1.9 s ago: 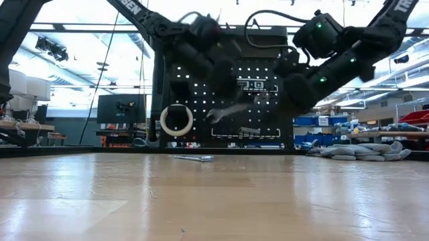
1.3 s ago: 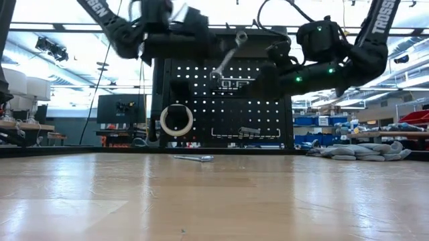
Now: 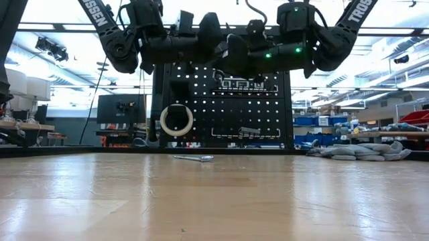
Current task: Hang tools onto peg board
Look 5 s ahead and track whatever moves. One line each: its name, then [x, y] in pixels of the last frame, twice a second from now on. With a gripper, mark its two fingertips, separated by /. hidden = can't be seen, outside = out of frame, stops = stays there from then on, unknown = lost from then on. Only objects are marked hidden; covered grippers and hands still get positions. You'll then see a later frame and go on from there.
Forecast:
small silver combination wrench: [223, 61] [226, 62] [235, 77] [234, 82] [232, 80] [230, 82] [228, 84] [225, 86] [226, 84] [227, 84] [230, 85]
robot's left gripper: [229, 45]/[229, 45] [228, 48]/[229, 47] [221, 52]/[224, 50] [220, 58]/[222, 57] [230, 57]/[233, 53] [229, 60]/[233, 56] [238, 59]/[240, 57] [230, 66]/[231, 66] [229, 61]/[229, 61] [228, 62]/[230, 61] [207, 49]/[213, 47]
robot's right gripper: [213, 66]/[218, 69] [219, 72]/[220, 72] [228, 86]/[229, 87] [229, 92]/[229, 92] [222, 89]/[222, 89] [223, 94]/[223, 94] [221, 92]/[221, 93] [219, 98]/[221, 99] [218, 86]/[221, 87] [220, 89]/[222, 89] [231, 92]/[231, 92]

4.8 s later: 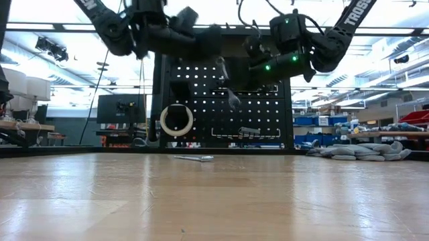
small silver combination wrench: [227, 83] [235, 88] [244, 93] [250, 97] [254, 102] [250, 106] stops
robot's left gripper: [217, 53]/[222, 51] [202, 59]/[208, 57] [203, 63]/[208, 61] [203, 63]/[208, 61] [203, 60]/[208, 58] [203, 60]/[208, 57] [204, 74]/[209, 72] [199, 115]/[197, 116] [205, 132]/[202, 134] [216, 141]/[215, 142] [196, 162]/[192, 162]
robot's right gripper: [223, 88]/[224, 88] [236, 93]/[237, 93] [238, 93]/[239, 94] [245, 101]/[246, 101] [249, 105]/[250, 105] [250, 104]/[253, 107] [248, 113]/[254, 116] [231, 111]/[235, 113] [231, 121]/[233, 123] [232, 124]/[234, 125] [232, 124]/[234, 125]

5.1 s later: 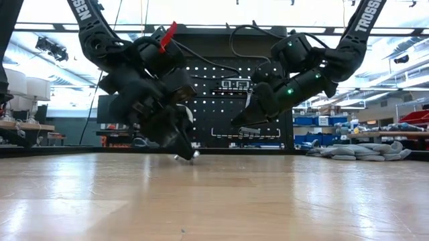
large silver combination wrench: [187, 157] [184, 158] [181, 160] [177, 161] [169, 162] [161, 163] [151, 163] [147, 161] [146, 157] [160, 156] [168, 155]
robot's left gripper: [192, 162]/[188, 160] [166, 144]/[160, 141] [168, 141]/[164, 140] [183, 157]/[182, 156] [158, 175]/[151, 176] [134, 165]/[126, 165] [135, 143]/[132, 141] [111, 158]/[110, 158] [117, 167]/[115, 168] [125, 167]/[122, 168] [135, 163]/[132, 164]
robot's right gripper: [232, 124]/[234, 125] [230, 124]/[232, 125] [228, 126]/[226, 125] [225, 117]/[221, 118] [229, 108]/[221, 109] [226, 116]/[221, 117] [224, 115]/[220, 115] [223, 113]/[219, 112] [224, 112]/[219, 112] [218, 104]/[213, 105] [205, 121]/[199, 119]

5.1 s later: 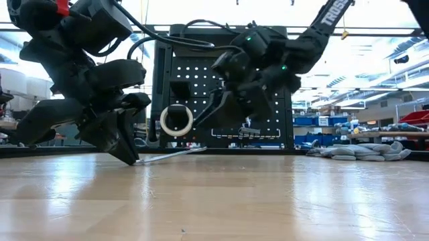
large silver combination wrench: [169, 155] [169, 155] [169, 155] [181, 153] [192, 150] [215, 115] [234, 98] [251, 92] [264, 88] [266, 96] [269, 125]
robot's left gripper: [135, 163]/[132, 164] [135, 162]/[133, 164] [135, 163]/[132, 164] [153, 146]/[151, 148] [156, 137]/[156, 139] [169, 128]/[170, 129] [176, 111]/[178, 110] [176, 107]/[179, 106] [175, 109]/[178, 108] [175, 109]/[179, 108] [178, 112]/[182, 110]
robot's right gripper: [200, 127]/[194, 125] [189, 160]/[181, 156] [190, 160]/[186, 159] [192, 162]/[188, 161] [210, 151]/[208, 149] [229, 124]/[229, 124] [257, 89]/[263, 89] [273, 93]/[280, 92] [275, 93]/[281, 92] [278, 98]/[284, 97] [276, 103]/[286, 101]

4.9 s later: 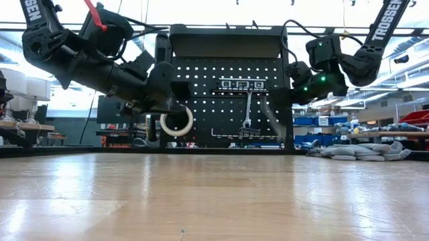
large silver combination wrench: [273, 118] [255, 155] [255, 155] [255, 155] [251, 155] [249, 155] [248, 153] [248, 149] [247, 144] [246, 153] [242, 156]
robot's left gripper: [179, 110]/[182, 109] [182, 116]/[185, 114] [218, 120]/[220, 119] [243, 150]/[248, 151] [238, 158]/[242, 158] [238, 142]/[242, 141] [235, 145]/[241, 146] [235, 157]/[237, 158] [235, 136]/[235, 136] [230, 138]/[231, 138] [241, 142]/[243, 145]
robot's right gripper: [277, 102]/[285, 101] [261, 119]/[266, 119] [262, 125]/[264, 126] [264, 128]/[266, 128] [260, 117]/[262, 118] [260, 117]/[262, 118] [259, 113]/[260, 114] [258, 111]/[259, 112] [258, 112]/[259, 114] [259, 115]/[259, 116] [258, 111]/[257, 112]

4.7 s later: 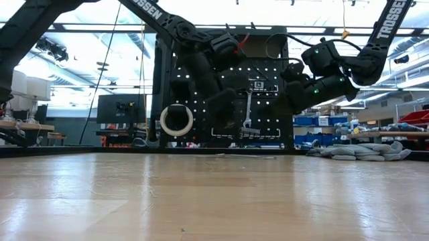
large silver combination wrench: [245, 156] [240, 156] [235, 157] [235, 153] [239, 148] [240, 148] [243, 141] [246, 134] [251, 125] [267, 108] [280, 95]
robot's left gripper: [238, 137]/[239, 137] [239, 152]/[241, 155] [234, 161]/[234, 162] [239, 148]/[239, 148] [238, 146]/[238, 146] [239, 146]/[239, 146] [235, 142]/[235, 143] [227, 121]/[228, 122] [195, 120]/[197, 119] [183, 119]/[186, 118] [176, 116]/[178, 115]
robot's right gripper: [258, 112]/[258, 114] [257, 109]/[257, 110] [257, 109]/[257, 111] [260, 112]/[259, 114] [265, 124]/[262, 126] [258, 151]/[255, 152] [255, 151]/[255, 151] [258, 153]/[258, 153] [256, 117]/[256, 118] [271, 98]/[272, 99] [281, 100]/[282, 101]

